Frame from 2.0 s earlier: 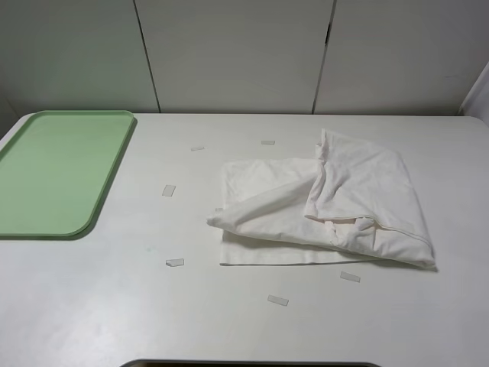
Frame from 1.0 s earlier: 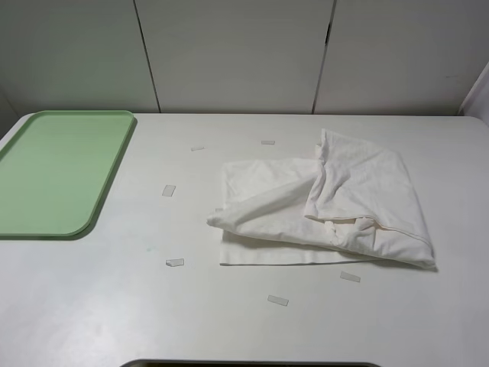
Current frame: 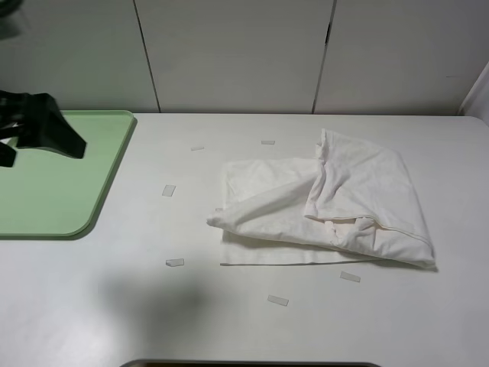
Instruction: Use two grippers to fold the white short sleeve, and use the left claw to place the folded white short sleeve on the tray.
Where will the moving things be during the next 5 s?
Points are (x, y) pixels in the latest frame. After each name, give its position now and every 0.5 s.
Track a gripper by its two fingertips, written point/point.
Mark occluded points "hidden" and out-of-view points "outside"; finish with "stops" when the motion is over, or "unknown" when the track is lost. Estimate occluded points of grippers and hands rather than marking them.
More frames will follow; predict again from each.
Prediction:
white short-sleeve shirt: (327, 203) (327, 203) (327, 203) (327, 203) (327, 203) (327, 203) (327, 203) (327, 203) (327, 204) (324, 205) (307, 209)
left gripper: (11, 166)/(82, 157) (72, 183)/(139, 173) (133, 199)/(195, 190) (195, 216)/(252, 207) (201, 218)/(270, 207) (199, 221)/(275, 210) (200, 223)/(276, 213) (204, 223)/(274, 214) (214, 222)/(263, 216) (233, 218)/(251, 218) (219, 210)/(235, 213)

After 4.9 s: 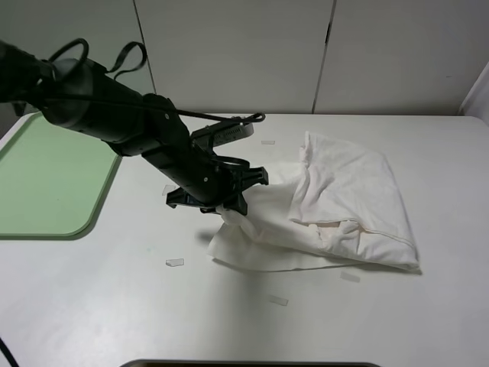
white short-sleeve shirt: (317, 207) (255, 220) (176, 242) (179, 247) (201, 250) (209, 252) (216, 254) stops
left gripper: (228, 212)/(244, 215) (168, 199)/(184, 203) (95, 198)/(110, 203) (113, 206)/(128, 212) (160, 212)/(178, 219) (178, 214)/(219, 229) (196, 215)/(261, 239) (179, 190)/(261, 222) (179, 199)/(254, 229) (178, 208)/(248, 237) (174, 201)/(245, 229)

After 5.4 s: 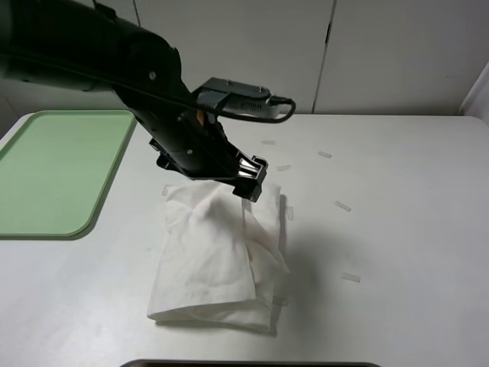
white short-sleeve shirt: (219, 253) (219, 253) (219, 253) (220, 253) (221, 252) (218, 249) (160, 226) (90, 206) (52, 180) (43, 162) (44, 162)
left gripper: (168, 173)/(251, 200) (121, 196)/(189, 212) (128, 235)/(193, 243) (149, 251)/(208, 255) (169, 248)/(209, 251) (183, 244)/(202, 248) (132, 215)/(144, 220) (60, 196)/(72, 200) (12, 179)/(23, 182) (3, 166)/(15, 169) (1, 155)/(28, 162)

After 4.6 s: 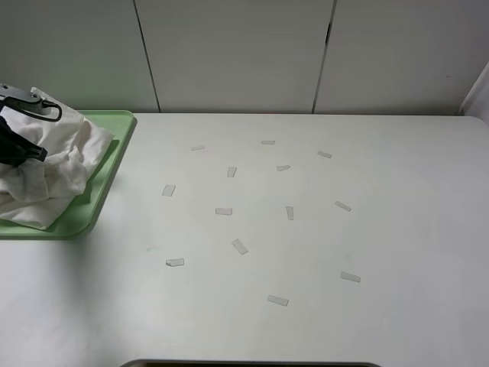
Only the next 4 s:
left gripper: (4, 164)/(16, 167) (1, 153)/(31, 160) outside outside outside outside outside outside outside

